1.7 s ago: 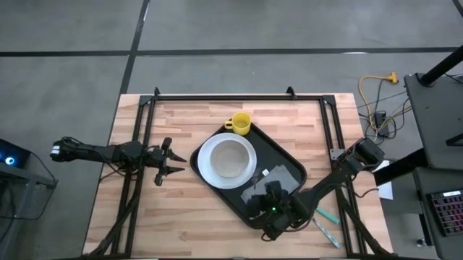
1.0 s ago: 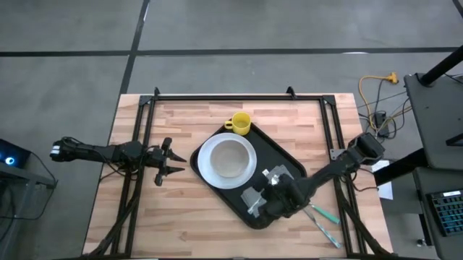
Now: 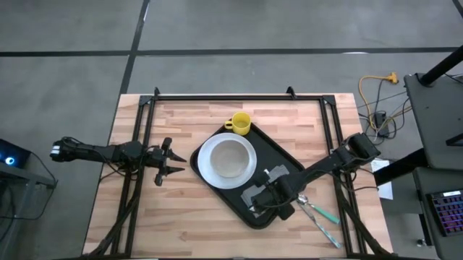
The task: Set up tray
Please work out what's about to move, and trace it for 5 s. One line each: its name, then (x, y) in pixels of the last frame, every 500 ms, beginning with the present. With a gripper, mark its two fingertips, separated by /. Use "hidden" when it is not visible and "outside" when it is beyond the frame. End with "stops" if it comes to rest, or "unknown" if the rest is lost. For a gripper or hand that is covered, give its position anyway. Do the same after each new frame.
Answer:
robot's right gripper: (268, 197)/(268, 197) (269, 194)/(269, 194) (270, 192)/(270, 192) (270, 191)/(270, 191) (269, 189)/(271, 192) (269, 190)/(271, 192) (272, 198)/(275, 199) (283, 197)/(285, 198) (290, 197)/(292, 197) stops

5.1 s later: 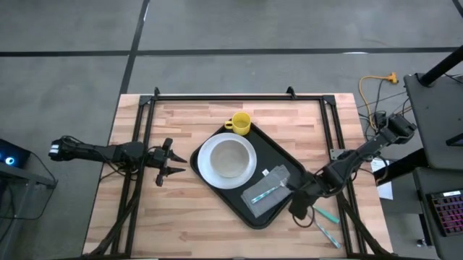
spoon with mint green handle: (319, 209) (319, 209) (319, 209) (319, 209) (319, 209) (320, 208) (313, 211) (292, 213) (263, 212) (242, 210) (237, 205)
robot's right gripper: (292, 202)/(293, 200) (315, 213)/(316, 211) (318, 211)/(319, 209) (316, 211)/(320, 205) (317, 211)/(320, 206) (320, 210)/(321, 207) (318, 216)/(318, 215) (286, 215)/(286, 214) (257, 208)/(257, 207) (234, 210)/(234, 209) (228, 203)/(229, 201)

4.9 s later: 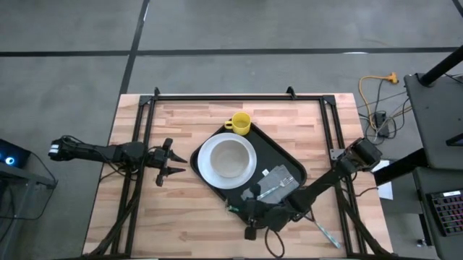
spoon with mint green handle: (236, 209) (240, 189) (242, 176) (252, 184) (258, 183) (262, 183) stops
robot's right gripper: (229, 208)/(229, 206) (237, 178)/(238, 177) (239, 174)/(240, 173) (250, 183)/(251, 183) (256, 183)/(257, 184) (261, 186)/(263, 188) (261, 186)/(262, 188) (259, 184)/(260, 186) (258, 181)/(260, 183) (258, 180)/(260, 182) (264, 186)/(265, 187)

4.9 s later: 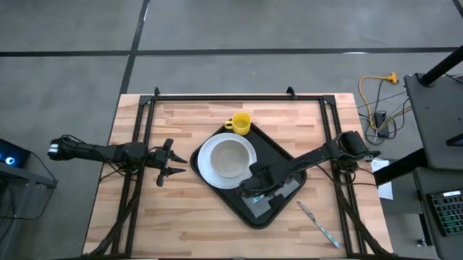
robot's right gripper: (263, 186)/(264, 188) (266, 185)/(267, 187) (266, 184)/(267, 186) (266, 184)/(267, 186) (266, 184)/(267, 186) (264, 183)/(267, 188) (264, 181)/(269, 186) (268, 186)/(274, 187) (277, 196)/(283, 194) (290, 209)/(294, 206) (304, 218)/(307, 215)

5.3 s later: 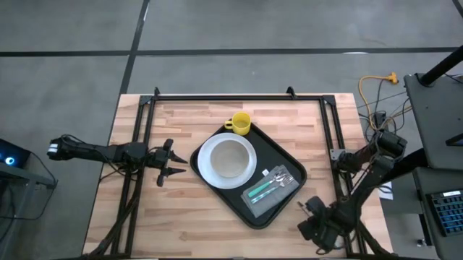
knife with patterned teal handle: (319, 225) (319, 225) (319, 225) (320, 223) (320, 223) (320, 223) (320, 223) (320, 223) (320, 222) (315, 222) (306, 222)
robot's right gripper: (312, 223)/(315, 221) (319, 232)/(322, 230) (320, 233)/(322, 231) (322, 234)/(324, 232) (323, 231)/(326, 229) (325, 229)/(328, 227) (325, 226)/(328, 224) (324, 226)/(326, 224) (322, 224)/(323, 224) (318, 224)/(318, 224) (305, 224)/(305, 224)

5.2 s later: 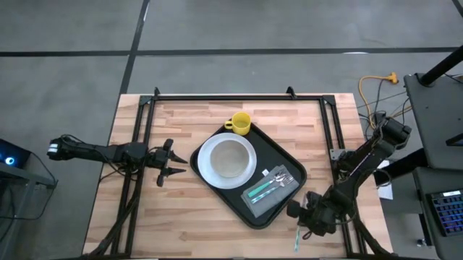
knife with patterned teal handle: (301, 222) (297, 215) (293, 208) (288, 201) (284, 201) (281, 201) stops
robot's right gripper: (300, 225)/(300, 225) (294, 221)/(294, 221) (293, 217)/(293, 217) (287, 202)/(287, 202) (281, 202)/(281, 203) (276, 199)/(276, 200) stops

